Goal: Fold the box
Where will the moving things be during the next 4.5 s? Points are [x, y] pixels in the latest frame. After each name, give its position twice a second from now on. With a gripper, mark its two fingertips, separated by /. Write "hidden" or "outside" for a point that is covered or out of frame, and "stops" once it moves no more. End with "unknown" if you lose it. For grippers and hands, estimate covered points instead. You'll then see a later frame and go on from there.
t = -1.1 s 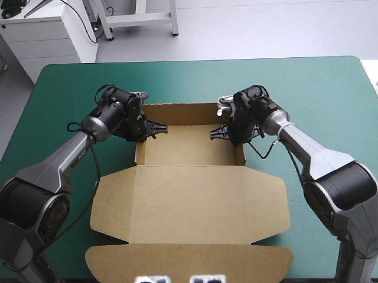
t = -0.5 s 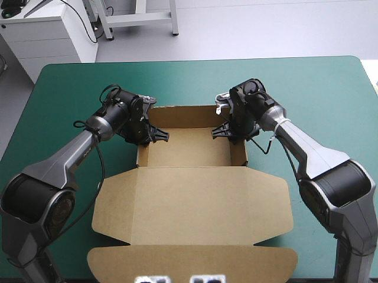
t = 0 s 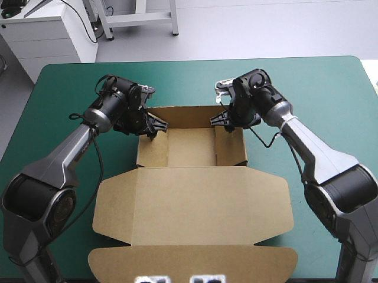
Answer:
brown cardboard box: [193, 197] [193, 197] [199, 196] [207, 195] [223, 192] [271, 180] [319, 168] [329, 162] stops
left gripper: [141, 134]/[152, 139] [138, 111]/[146, 107] [123, 162]/[127, 157] [109, 214]/[108, 210] [96, 256]/[91, 250] [90, 262]/[81, 245] [84, 268]/[70, 241] [83, 269]/[68, 241] [93, 278]/[84, 241] [95, 278]/[88, 240]
right gripper: [229, 131]/[242, 130] [233, 110]/[239, 113] [237, 119]/[243, 121] [241, 128]/[247, 128] [245, 135]/[250, 134] outside outside outside [301, 179]/[313, 175] [298, 234]/[314, 218]

